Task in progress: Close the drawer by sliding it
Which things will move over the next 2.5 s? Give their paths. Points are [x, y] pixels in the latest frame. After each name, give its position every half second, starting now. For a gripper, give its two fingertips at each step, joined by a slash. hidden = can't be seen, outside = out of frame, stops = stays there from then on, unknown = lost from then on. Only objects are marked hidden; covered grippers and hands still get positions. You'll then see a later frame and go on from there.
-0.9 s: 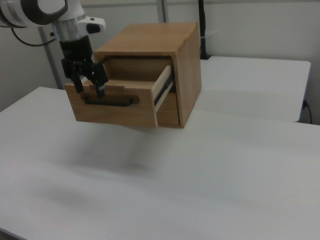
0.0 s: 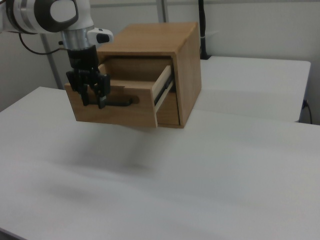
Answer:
wooden drawer with black handle: [123, 93] [123, 93] [129, 84] [137, 72] [140, 68] [141, 65]
gripper: [103, 107]/[88, 104] [99, 115]/[98, 115] [117, 106]/[117, 106] [127, 87]/[127, 87] [128, 79]/[128, 79] [129, 79]/[124, 78]

